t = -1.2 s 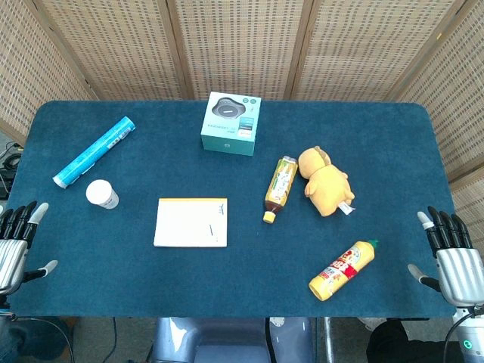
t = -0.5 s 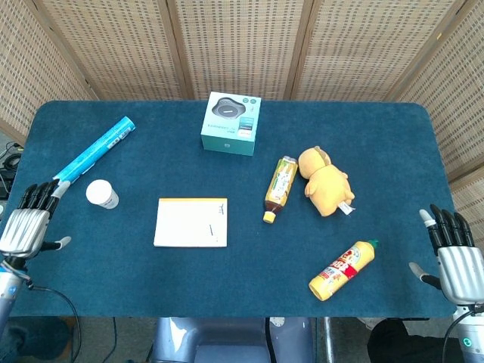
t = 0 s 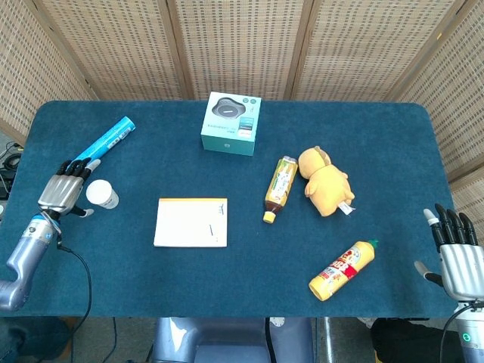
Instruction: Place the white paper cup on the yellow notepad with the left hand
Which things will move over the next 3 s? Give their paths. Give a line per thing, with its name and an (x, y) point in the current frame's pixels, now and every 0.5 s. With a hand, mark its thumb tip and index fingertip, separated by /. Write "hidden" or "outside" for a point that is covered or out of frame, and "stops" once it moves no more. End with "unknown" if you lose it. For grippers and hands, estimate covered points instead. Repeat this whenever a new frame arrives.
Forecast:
white paper cup: (102, 194) (102, 197) (104, 194) (146, 205) (183, 215) (189, 213) (187, 213)
left robot hand: (92, 211)/(99, 160) (98, 211)/(107, 184) (104, 203)/(103, 182) (144, 216)/(148, 195) (181, 228)/(190, 203) (183, 230)/(204, 186) (172, 222)/(191, 169)
right robot hand: (416, 262)/(425, 210) (416, 263)/(424, 212) (415, 263)/(423, 212) (419, 263)/(428, 211) (423, 262)/(435, 210) stops

